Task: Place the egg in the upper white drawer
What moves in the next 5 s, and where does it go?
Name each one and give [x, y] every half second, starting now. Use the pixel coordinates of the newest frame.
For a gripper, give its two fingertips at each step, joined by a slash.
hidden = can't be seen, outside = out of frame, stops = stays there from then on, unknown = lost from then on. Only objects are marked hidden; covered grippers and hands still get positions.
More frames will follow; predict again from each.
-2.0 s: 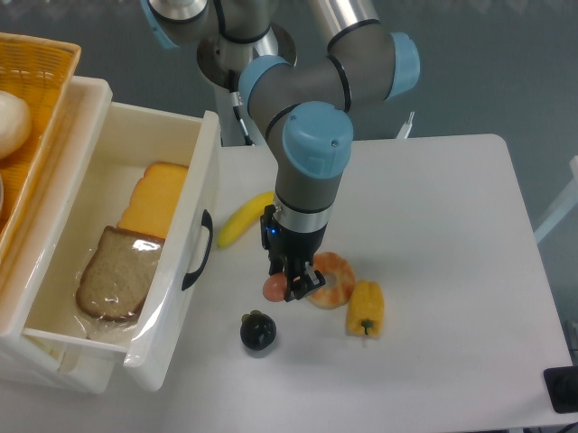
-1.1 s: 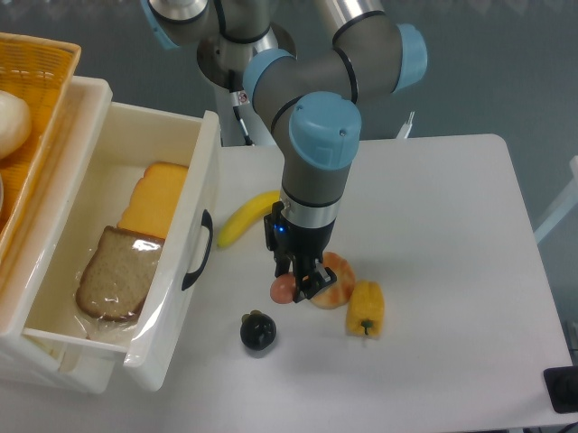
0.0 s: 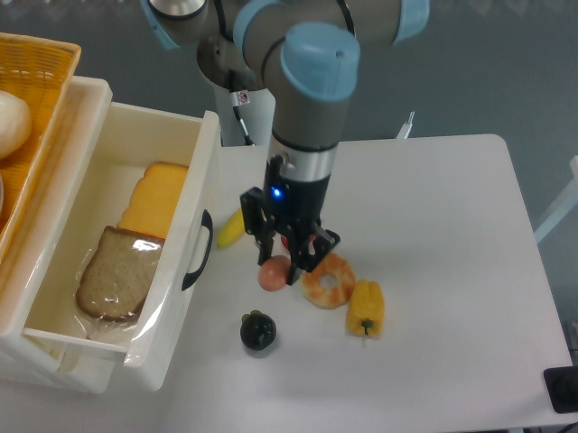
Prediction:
brown egg: [275, 273] [225, 240] [161, 230] [146, 222] [132, 214] [119, 210] [109, 212] stops
gripper: [287, 278]/[267, 265] [239, 243]/[218, 229] [174, 237]/[158, 221] [150, 228]/[140, 210] [144, 217]/[138, 199] [131, 216]/[127, 198] [120, 222]/[116, 203] [120, 225]/[116, 205] stops

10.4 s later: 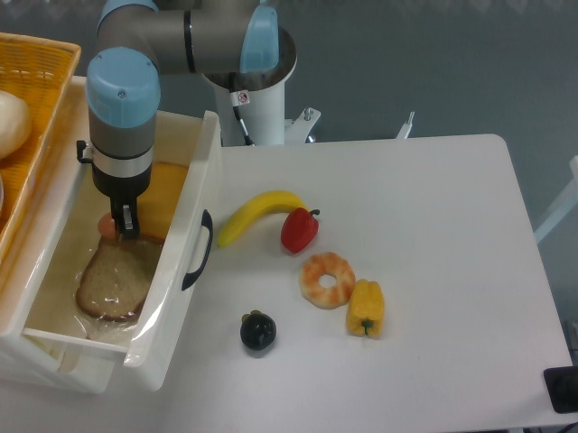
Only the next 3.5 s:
brown egg: [111, 226] [110, 226] [111, 224] [113, 216] [109, 201] [110, 192] [105, 204] [108, 198]
gripper: [124, 238]/[120, 212] [124, 238]/[120, 210] [124, 239]/[119, 210] [124, 242]/[118, 205] [124, 245]/[117, 199] [123, 245]/[116, 198] [122, 242]/[114, 195] [123, 236]/[115, 190]

